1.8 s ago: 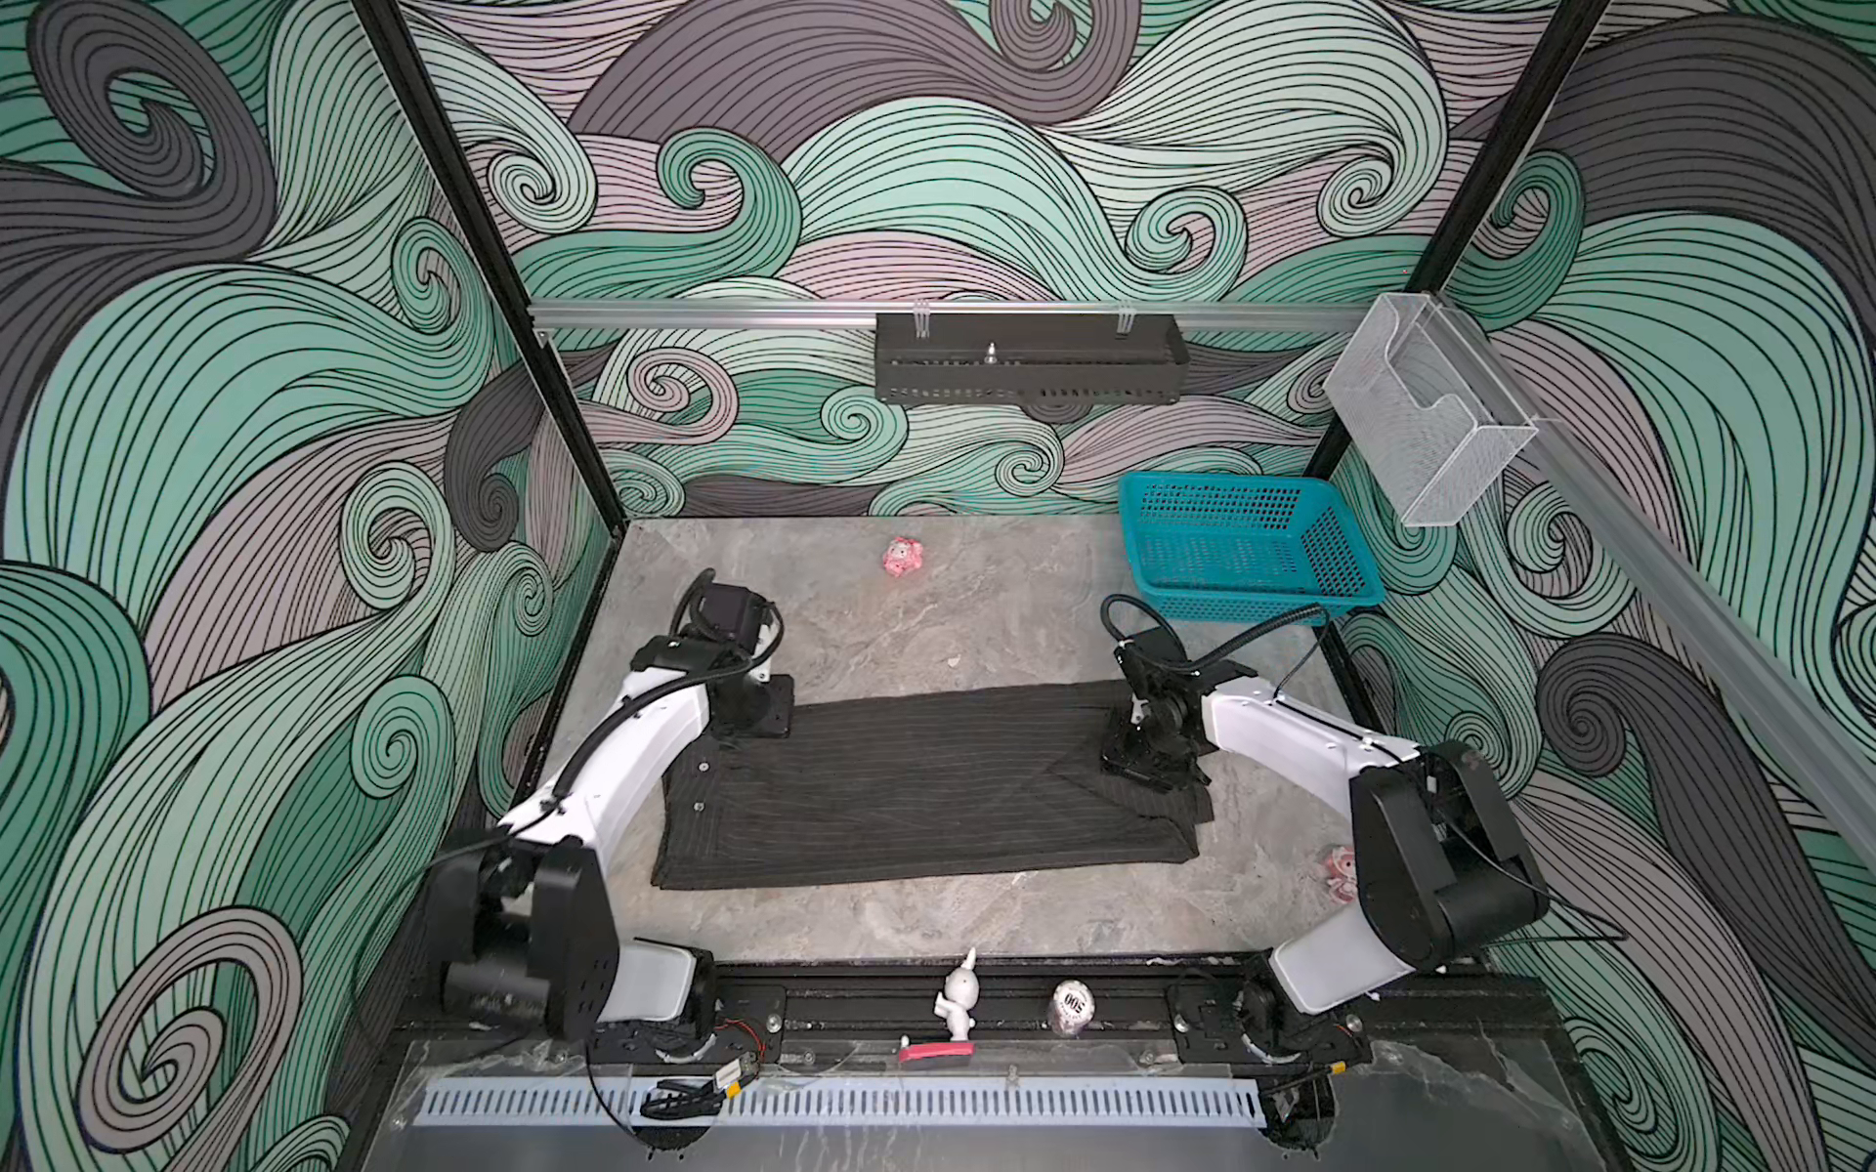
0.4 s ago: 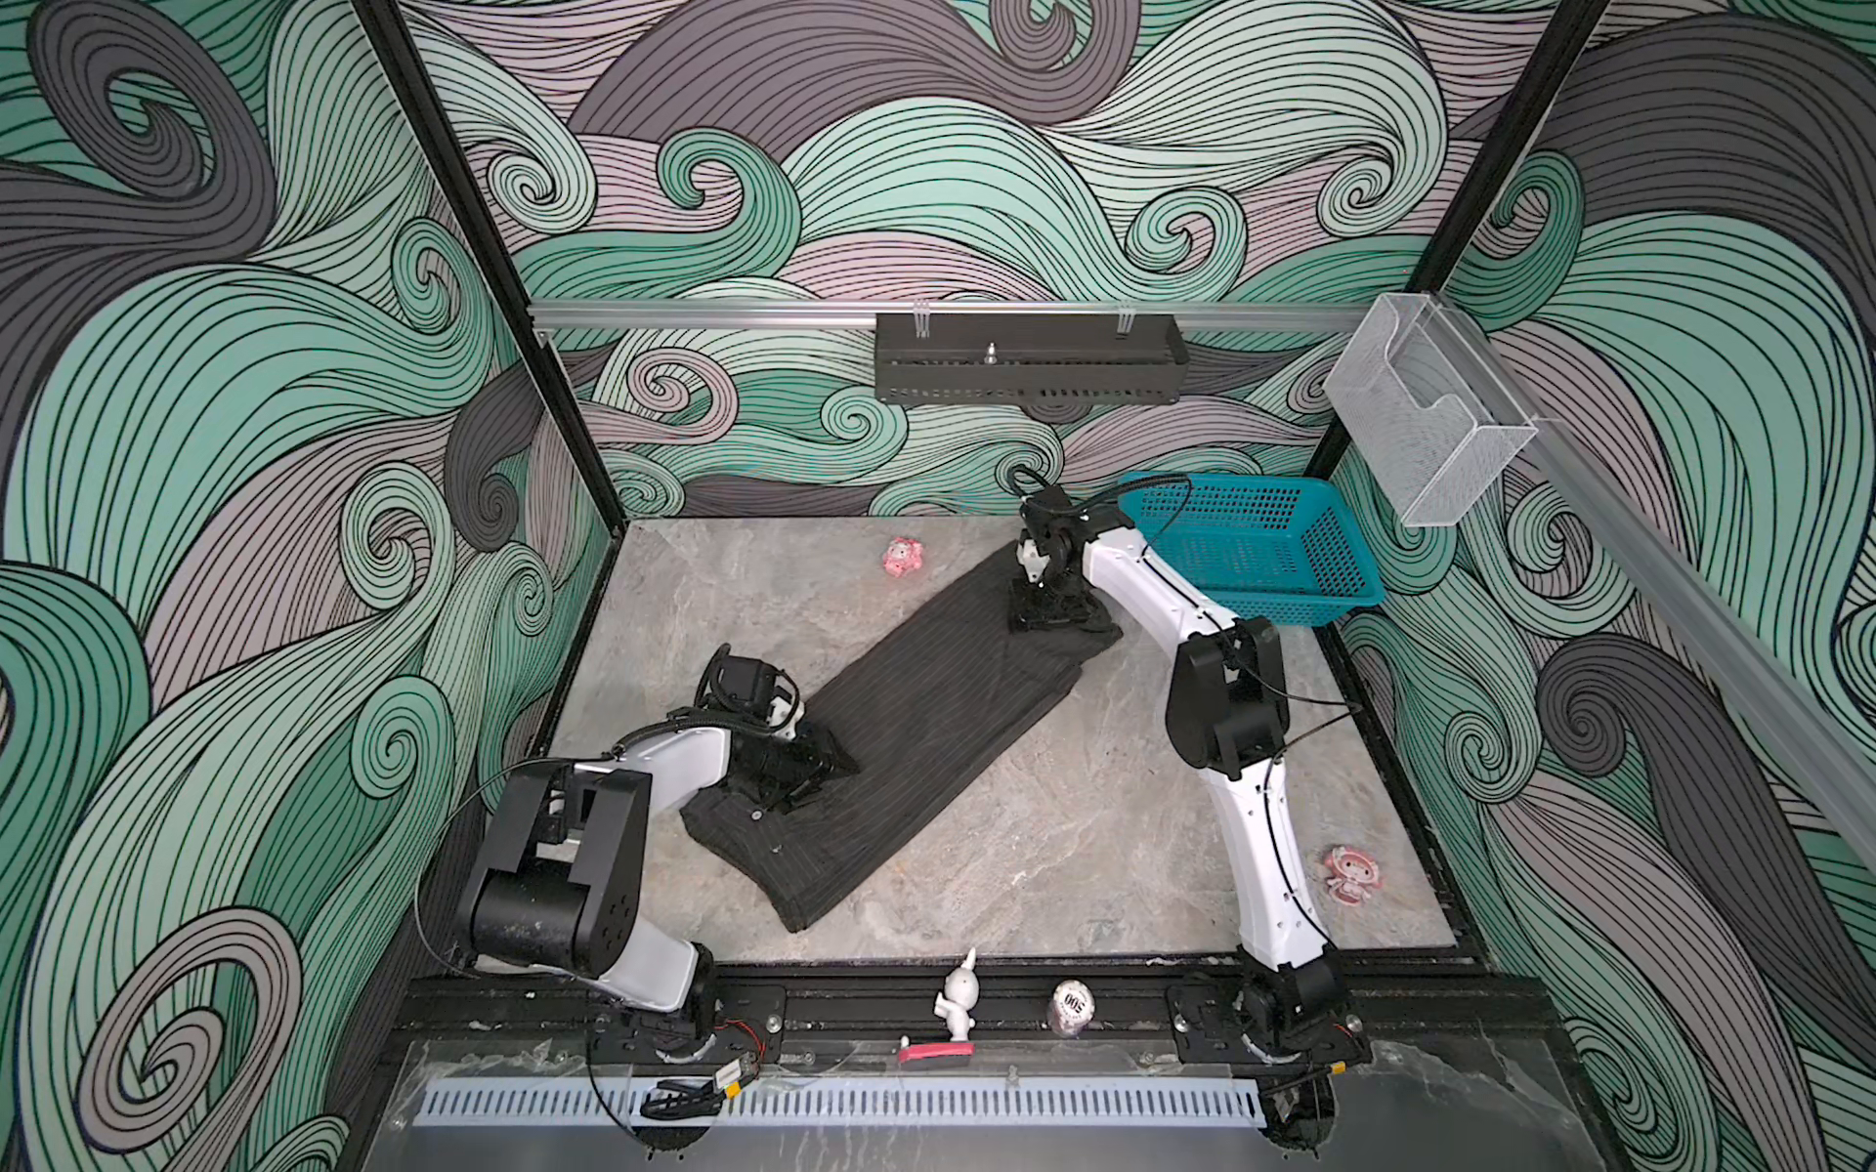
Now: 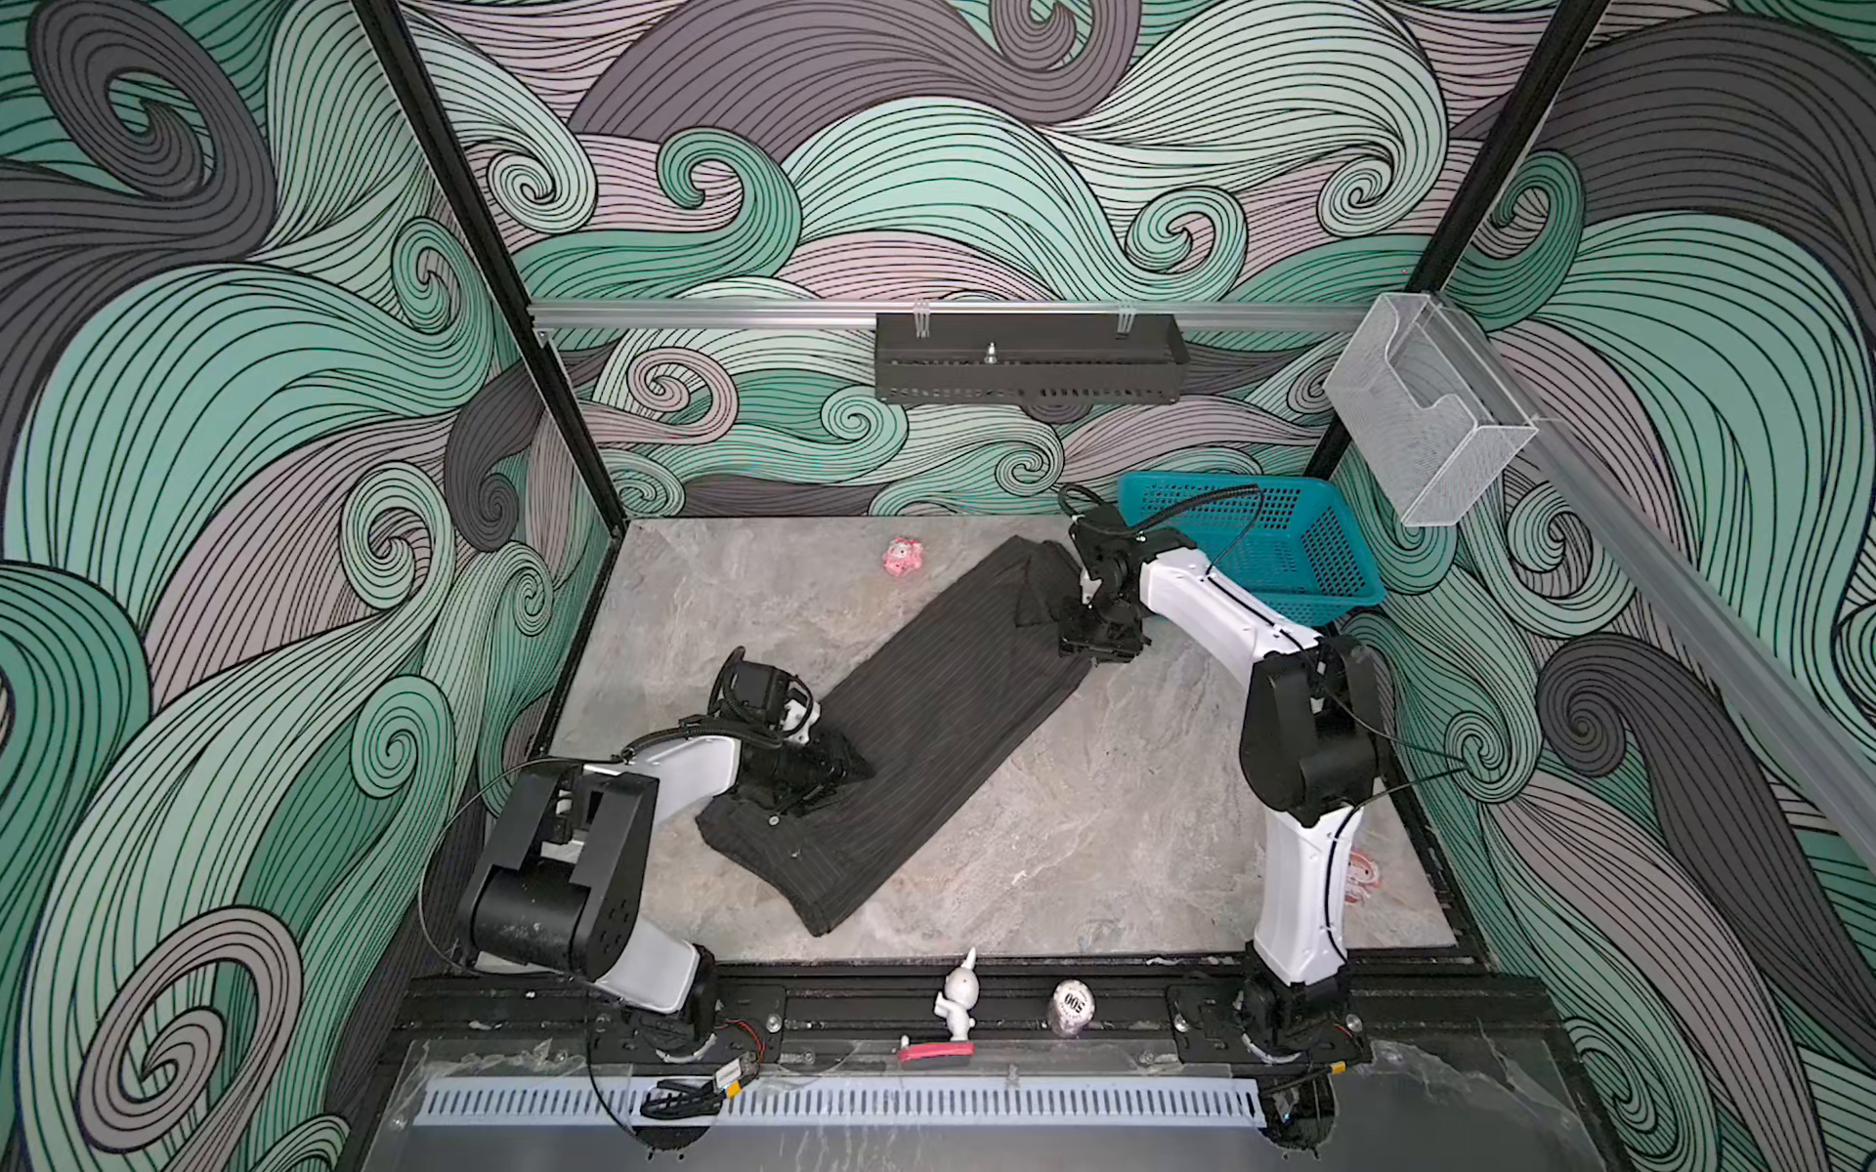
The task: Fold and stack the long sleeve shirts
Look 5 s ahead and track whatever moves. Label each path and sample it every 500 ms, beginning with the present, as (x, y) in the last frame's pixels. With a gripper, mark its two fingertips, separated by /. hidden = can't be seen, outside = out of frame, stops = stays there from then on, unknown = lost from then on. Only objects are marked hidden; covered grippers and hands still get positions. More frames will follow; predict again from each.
dark pinstriped long sleeve shirt: (915, 730) (932, 732) (944, 735) (967, 727) (976, 724) (976, 724) (976, 724) (971, 733) (971, 730) (976, 687) (975, 656)
robot's left gripper: (842, 808)/(871, 785) (881, 848)/(911, 828) (922, 855)/(953, 835) (986, 830)/(1018, 812) (909, 811)/(954, 797) (824, 929)/(872, 907) (880, 912)/(906, 896) (891, 923)/(892, 923) (908, 901)/(908, 900) (916, 796)/(917, 795) (930, 704)/(930, 704)
robot's right gripper: (1063, 653)/(1096, 659) (1044, 629)/(1076, 636) (1020, 599)/(1055, 605) (1083, 603)/(1129, 610) (1082, 776)/(1125, 789) (1053, 886)/(1097, 903) (1020, 889)/(1059, 907) (1024, 910)/(1025, 910) (1018, 899)/(1019, 899) (1019, 796)/(1020, 797) (1017, 703)/(1018, 704)

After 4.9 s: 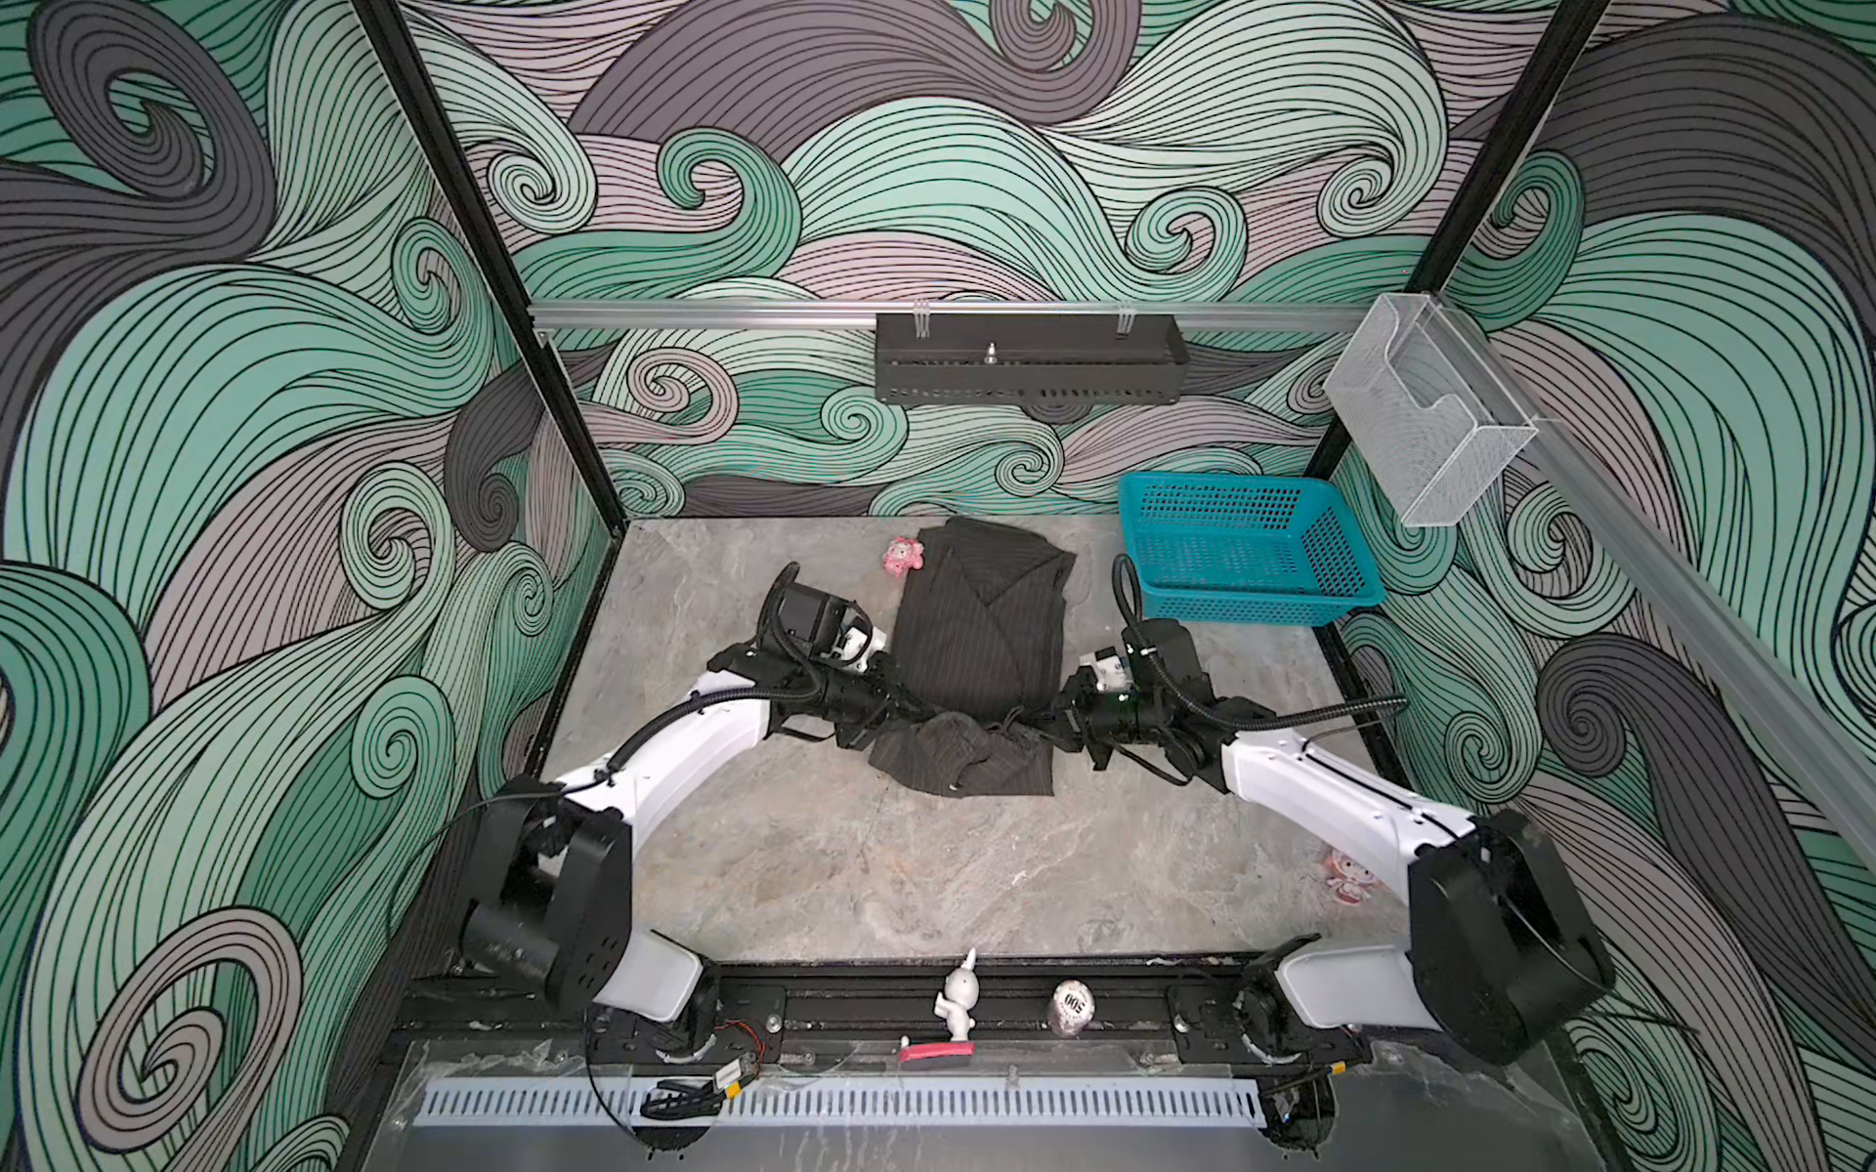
dark pinstriped long sleeve shirt: (973, 659) (980, 645) (987, 637) stops
robot's left gripper: (930, 716)/(930, 716) (940, 642)/(941, 641) (948, 634)/(949, 633) (953, 604)/(954, 603) (952, 607)/(952, 607) (935, 599)/(952, 576) (919, 577)/(940, 551) (930, 681)/(954, 657) stops
robot's right gripper: (1017, 719)/(1018, 720) (1034, 650)/(1034, 651) (1036, 635)/(1036, 636) (1042, 617)/(1042, 617) (1043, 623)/(1043, 624) (1049, 598)/(1059, 629) (1057, 605)/(1076, 638) (1043, 652)/(1065, 685) (1067, 598)/(1093, 632) (1062, 645)/(1089, 674) (1008, 654)/(1038, 674)

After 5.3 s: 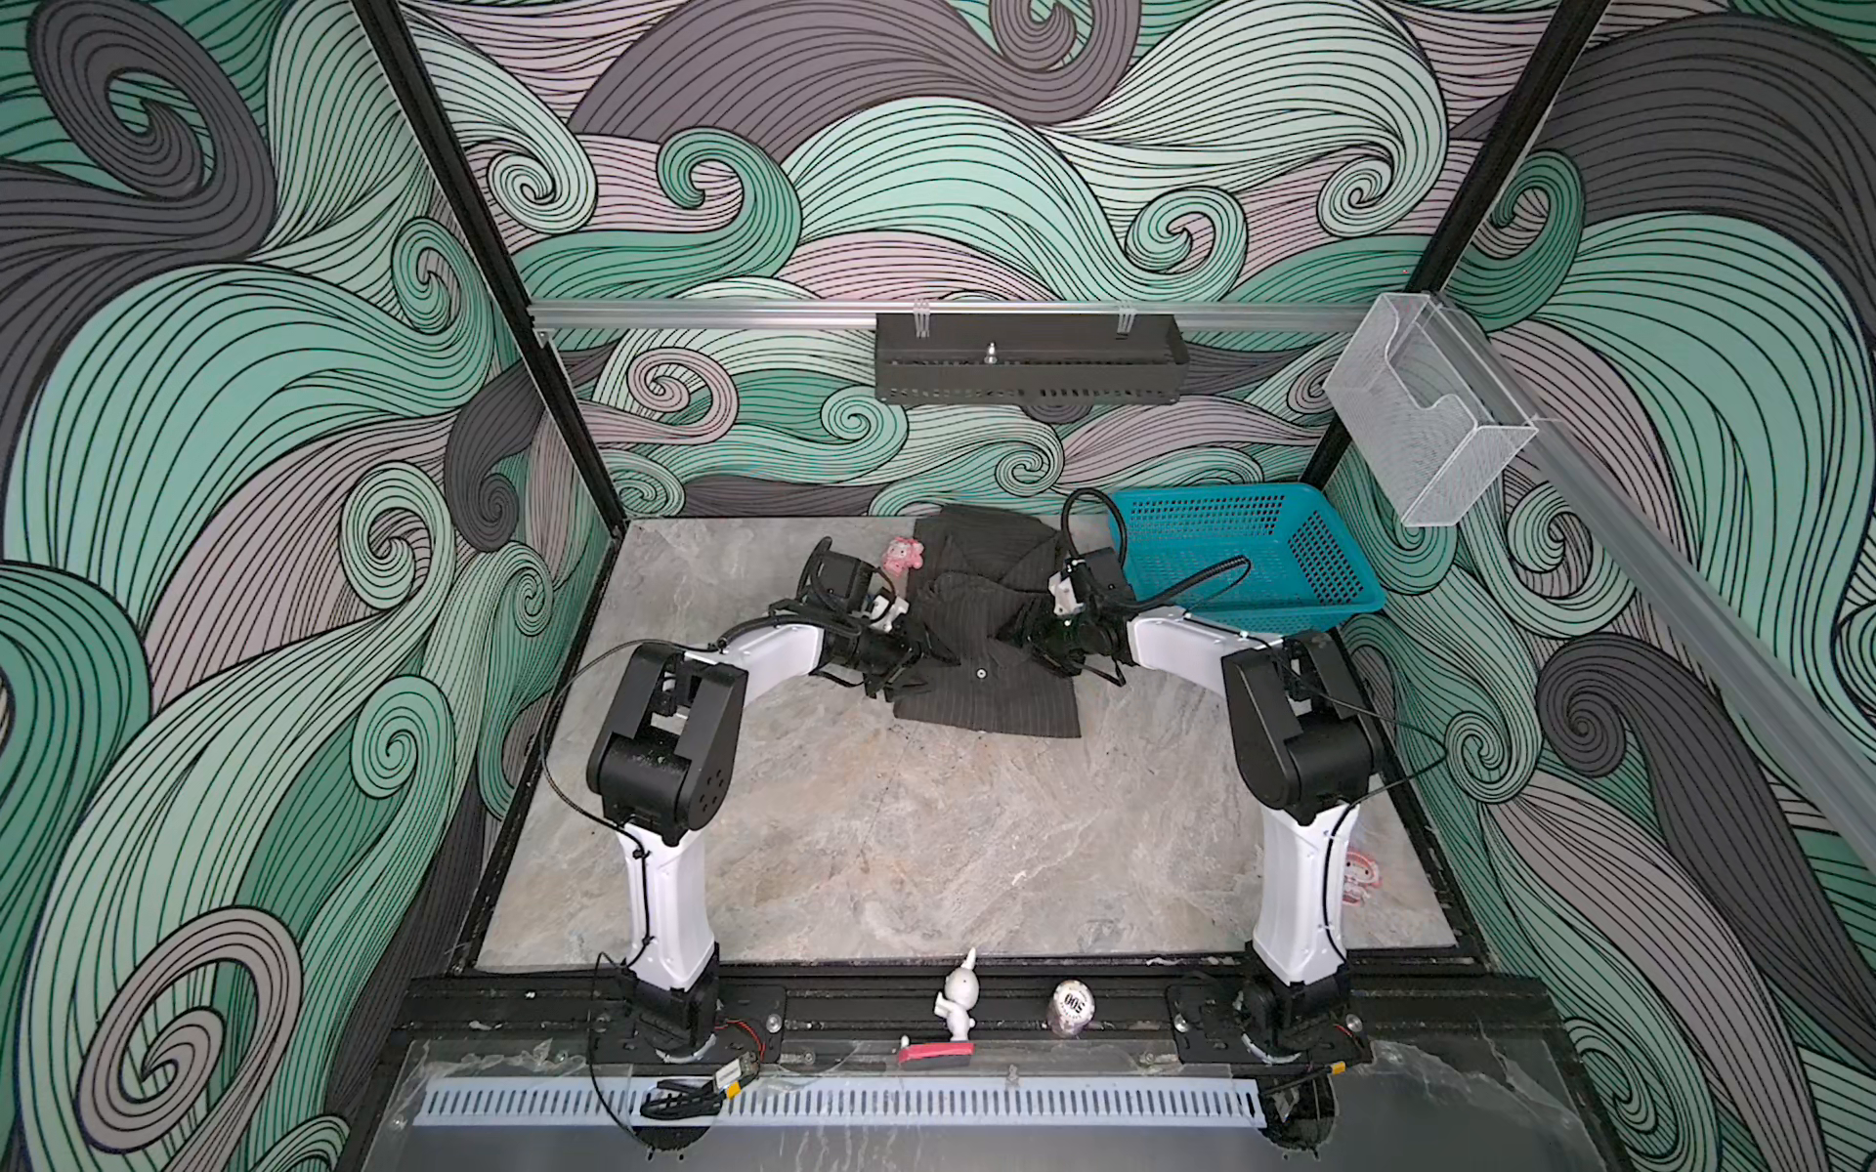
dark pinstriped long sleeve shirt: (988, 624) (989, 621) (991, 618) (991, 619) (996, 635) (977, 707) (976, 741) (983, 747) stops
robot's left gripper: (937, 685)/(960, 662) (925, 680)/(947, 656) (915, 636)/(936, 613) (936, 670)/(956, 647) (952, 720)/(973, 701) (854, 721)/(879, 699) (905, 796)/(935, 780) (863, 826)/(895, 815) (809, 772)/(846, 763) (874, 812)/(906, 803) (804, 742)/(839, 719)
robot's right gripper: (999, 634)/(1026, 653) (1005, 543)/(1023, 567) (1020, 577)/(1047, 600) (1019, 615)/(1033, 623) (1022, 670)/(1034, 674) (939, 777)/(962, 781) (1013, 683)/(1043, 691) (1047, 748)/(1072, 752) (1036, 802)/(1063, 806) (1024, 745)/(1041, 748) (979, 734)/(980, 735)

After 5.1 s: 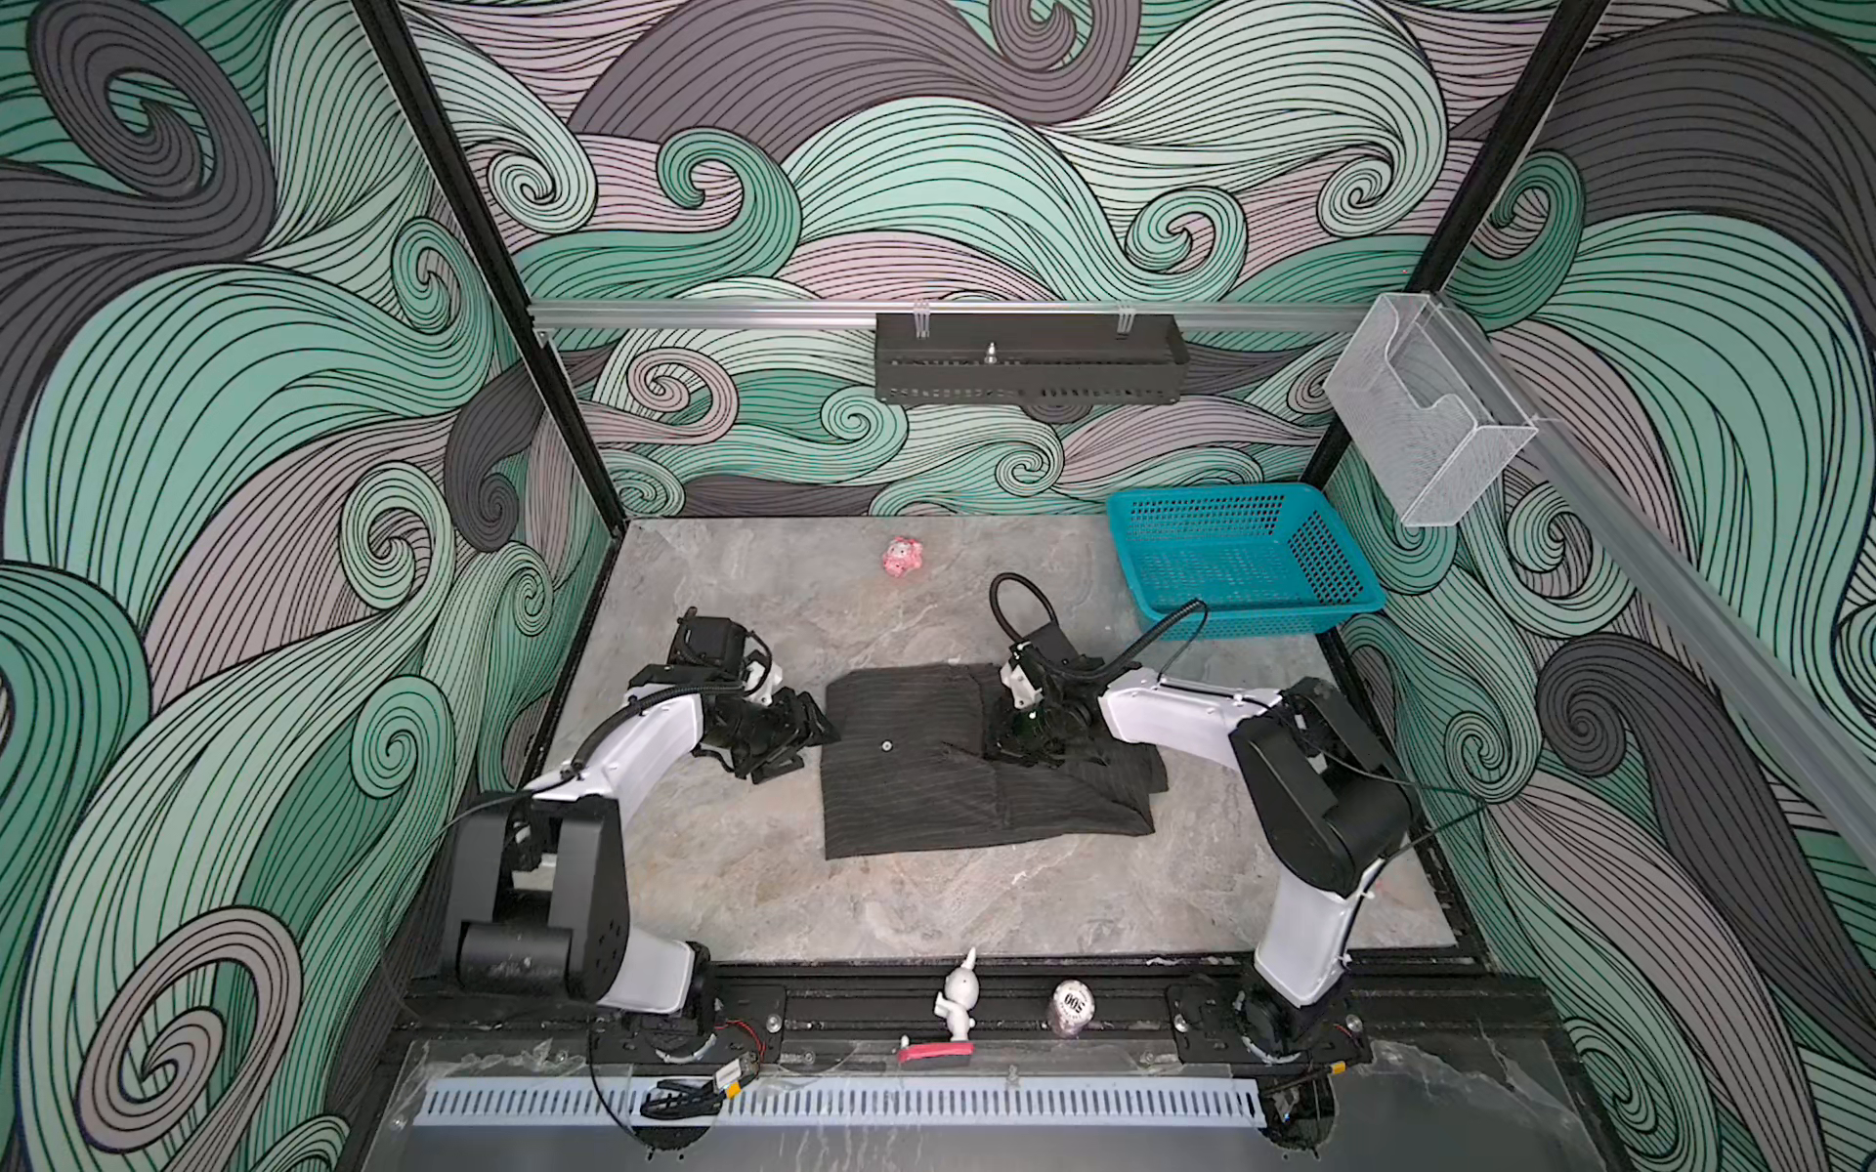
robot's left gripper: (806, 763)/(839, 737) (816, 790)/(843, 765) (840, 773)/(859, 750) (846, 765)/(847, 764) (889, 742)/(890, 742) (965, 757)/(966, 757) (956, 753)/(957, 753) (960, 756)/(961, 755) (939, 752)/(940, 752) (887, 758)/(888, 758) (940, 720)/(941, 719)
robot's right gripper: (985, 754)/(986, 754) (987, 759)/(988, 759) (982, 758)/(983, 758) (977, 757)/(978, 757) (964, 761)/(965, 761) (953, 764)/(953, 764) (973, 745)/(997, 757) (1101, 724)/(1123, 737) (1095, 743)/(1106, 749) (1070, 760)/(1082, 766) (1060, 756)/(1069, 760)

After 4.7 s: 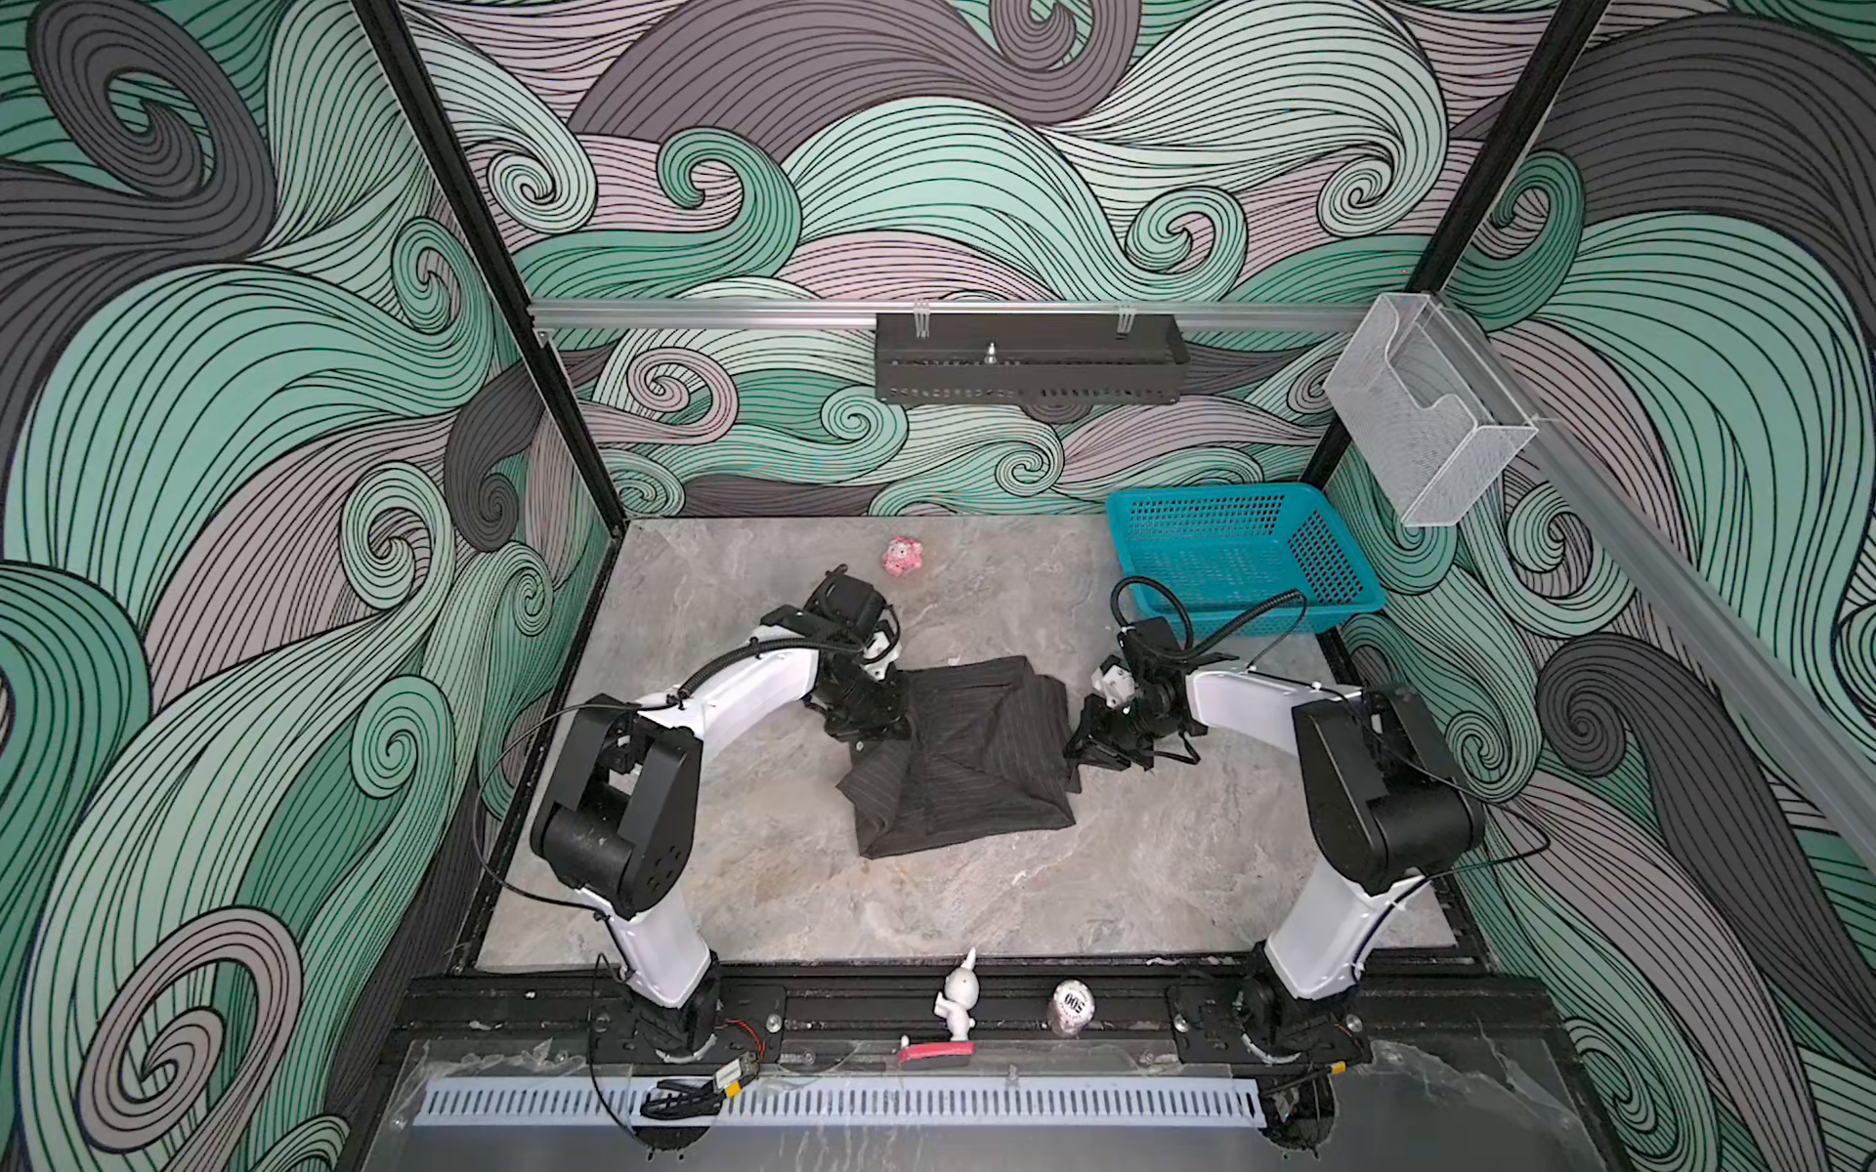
dark pinstriped long sleeve shirt: (964, 756) (994, 747) (1002, 746) (995, 745) (993, 742) (994, 741) (994, 737) (996, 735) (994, 735) (984, 745) (944, 742)
robot's left gripper: (907, 736)/(908, 736) (968, 717)/(970, 718) (1023, 744)/(1024, 744) (1002, 748)/(1003, 748) (1015, 727)/(1017, 727) (1043, 714)/(1044, 714) (1018, 725)/(1049, 729) (1000, 673)/(1029, 674) (965, 670)/(992, 667) (937, 695)/(964, 691) (887, 723)/(913, 713)
robot's right gripper: (1065, 755)/(1075, 760) (1059, 756)/(1068, 760) (1060, 756)/(1073, 762) (1082, 725)/(1098, 735) (1052, 733)/(1065, 741) (1051, 739)/(1060, 744) (1069, 711)/(1094, 722) (1052, 673)/(1069, 681) (1034, 720)/(1048, 726) (1025, 720)/(1046, 726) (1009, 782)/(1022, 787)

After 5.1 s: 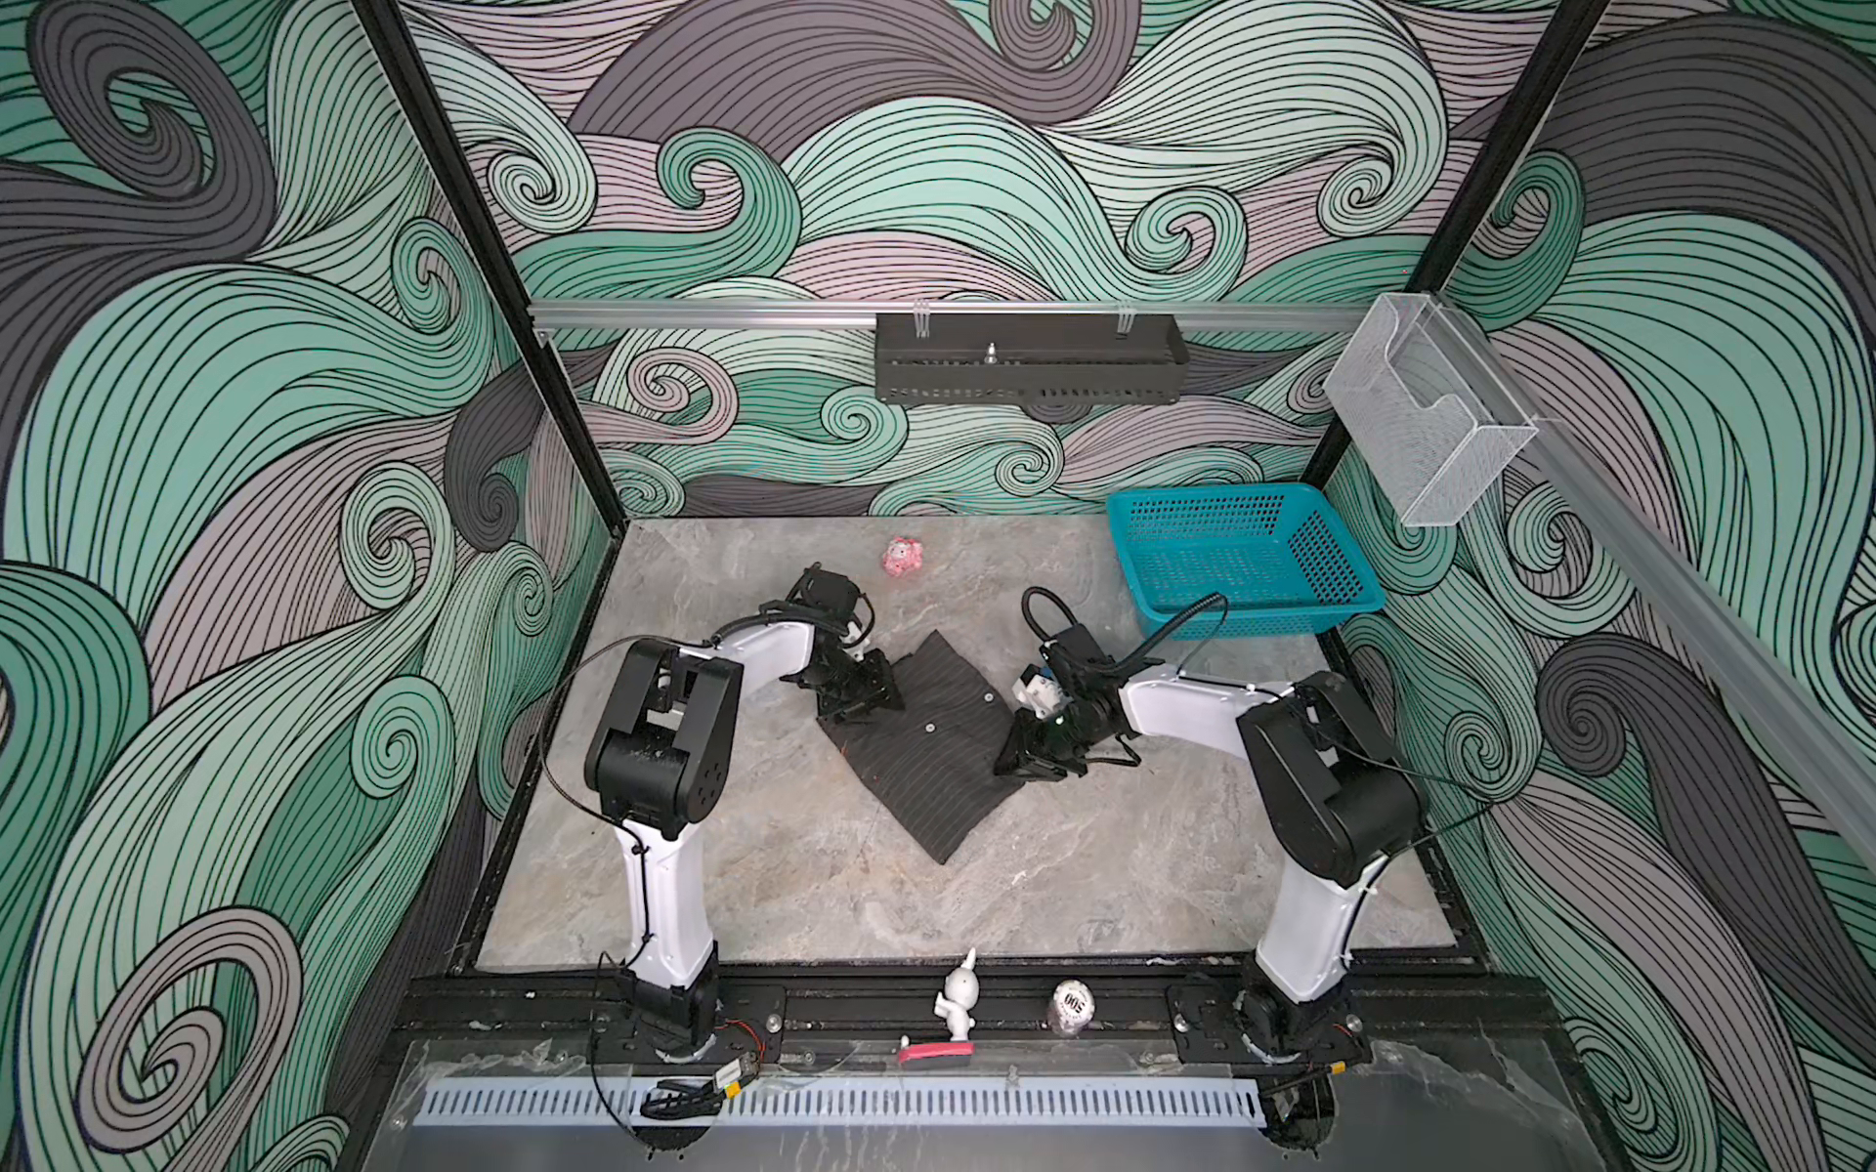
dark pinstriped long sleeve shirt: (935, 741) (894, 718) (894, 718) (894, 718) (894, 718) (890, 712) (916, 725) (980, 725) (998, 718) (968, 725) (965, 726)
robot's left gripper: (875, 718)/(901, 706) (823, 669)/(858, 657) (872, 708)/(941, 742) (881, 769)/(931, 823) (884, 743)/(927, 794) (886, 754)/(905, 777) (904, 773)/(905, 774) (1045, 779)/(1046, 779) (962, 734)/(963, 733) (923, 762)/(924, 762) (917, 765)/(918, 764)
robot's right gripper: (995, 772)/(1007, 776) (958, 730)/(980, 735) (1037, 735)/(1063, 728) (1070, 749)/(1096, 739) (1084, 749)/(1111, 739) (1090, 748)/(1117, 738) (1093, 749)/(1119, 740) (1126, 725)/(1155, 718) (1114, 716)/(1146, 710) (1096, 727)/(1128, 724) (1061, 782)/(1063, 782)

